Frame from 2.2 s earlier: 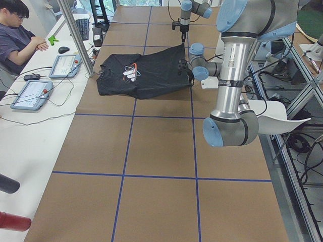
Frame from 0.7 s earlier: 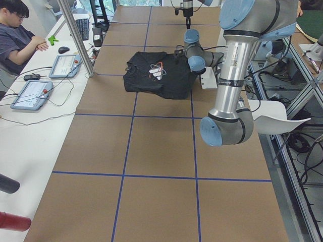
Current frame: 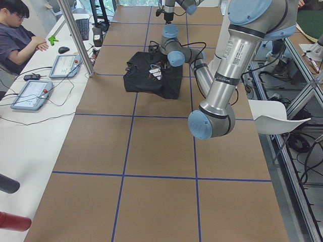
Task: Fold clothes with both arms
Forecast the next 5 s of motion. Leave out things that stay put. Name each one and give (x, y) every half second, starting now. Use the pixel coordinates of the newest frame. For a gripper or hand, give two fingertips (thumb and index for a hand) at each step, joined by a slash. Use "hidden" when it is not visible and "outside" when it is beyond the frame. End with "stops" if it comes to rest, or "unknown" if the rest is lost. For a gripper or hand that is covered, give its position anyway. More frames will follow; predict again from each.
robot's left gripper: (162, 69)/(162, 69) (151, 69)/(151, 69) (141, 75)/(141, 74) (132, 83)/(132, 82) (128, 85)/(128, 85) (126, 88)/(126, 88) (126, 89)/(126, 89) (126, 90)/(126, 86) (133, 88)/(135, 78) (151, 87)/(153, 76) (165, 94)/(167, 83)
robot's right gripper: (167, 36)/(167, 36) (160, 36)/(160, 36) (153, 40)/(153, 40) (149, 41)/(149, 41) (145, 43)/(145, 43) (145, 44)/(145, 44) (144, 45)/(145, 45) (142, 45)/(143, 44) (140, 43)/(143, 38) (142, 40)/(145, 35) (143, 40)/(145, 35)

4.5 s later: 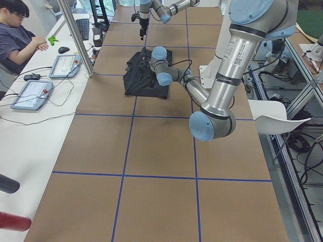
black t-shirt: (148, 74) (148, 74) (148, 74) (148, 74) (148, 74) (148, 74) (147, 74) (146, 74) (141, 77) (134, 79) (131, 80)
robot's left gripper: (151, 87)/(153, 76) (165, 94)/(167, 83) (167, 97)/(170, 88) (167, 97)/(169, 89) (166, 98)/(168, 91) (166, 99)/(168, 93) (167, 95)/(167, 95) (159, 96)/(159, 96) (133, 101)/(133, 101) (108, 100)/(108, 99) (101, 94)/(101, 94)

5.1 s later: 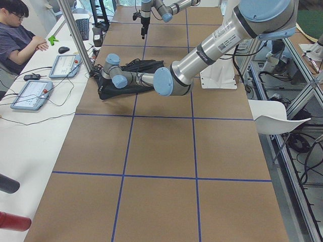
robot's left gripper: (100, 94)/(101, 93) (101, 91)/(107, 83) (116, 95)/(121, 85) (145, 90)/(147, 79) (164, 89)/(162, 78) (170, 86)/(167, 77) (170, 86)/(168, 78) (170, 86)/(168, 78) (169, 84)/(167, 78) (167, 80)/(167, 79) (168, 79)/(168, 78)

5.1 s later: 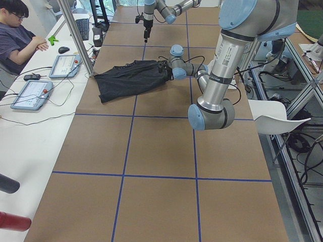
black t-shirt: (131, 80) (135, 82) (138, 83) stops
robot's left gripper: (168, 79)/(168, 79) (173, 83)/(173, 82) (175, 85)/(175, 84) stops
robot's right gripper: (146, 43)/(148, 38) (154, 50)/(157, 46) (163, 59)/(167, 55) (163, 64)/(168, 60) (161, 68)/(166, 63) (162, 69)/(167, 64) (164, 69)/(168, 65) (165, 70)/(168, 66) (165, 70)/(169, 66) stops

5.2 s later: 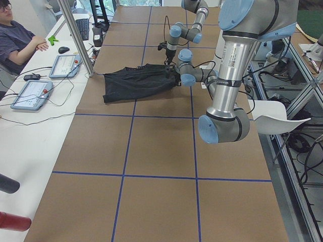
black t-shirt: (139, 83) (144, 81) (150, 79) (155, 77) (157, 77) (153, 77) (149, 77) (148, 77) (148, 77) stops
robot's left gripper: (176, 84)/(176, 84) (176, 84)/(176, 84) (177, 81)/(177, 81) (184, 75)/(184, 74) (184, 71)/(184, 70) (163, 69)/(163, 68) (148, 72)/(148, 71) (141, 76)/(141, 76) (137, 79)/(137, 79) (135, 81)/(135, 80) (134, 82)/(135, 74)
robot's right gripper: (167, 69)/(167, 69) (166, 68)/(166, 68) (171, 64)/(171, 64) (186, 55)/(186, 55) (182, 48)/(182, 48) (164, 48)/(164, 48) (152, 49)/(153, 48) (144, 53)/(144, 53) (139, 56)/(139, 55) (135, 58)/(135, 58) (132, 58)/(136, 55)

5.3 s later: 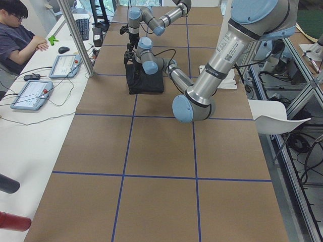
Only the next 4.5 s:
hand on the left: (44, 39)/(47, 43) (44, 39)/(47, 43) (44, 39)/(47, 43) (44, 39)/(47, 43) (44, 39)/(47, 43) (44, 40)/(47, 43) (44, 40)/(47, 43) (48, 40)/(52, 43) (52, 40)/(57, 42) (56, 40)/(61, 42)
robot's left gripper: (134, 80)/(136, 70) (132, 87)/(137, 77) (119, 104)/(128, 95) (117, 128)/(128, 118) (125, 149)/(134, 135) (130, 161)/(138, 146) (134, 166)/(142, 151) (139, 169)/(146, 152) (143, 176)/(150, 158) (141, 173)/(148, 155)
robot's right gripper: (130, 55)/(136, 49) (134, 41)/(137, 35) (144, 22)/(144, 16) (155, 7)/(153, 2) (164, 2)/outside (162, 2)/outside stops

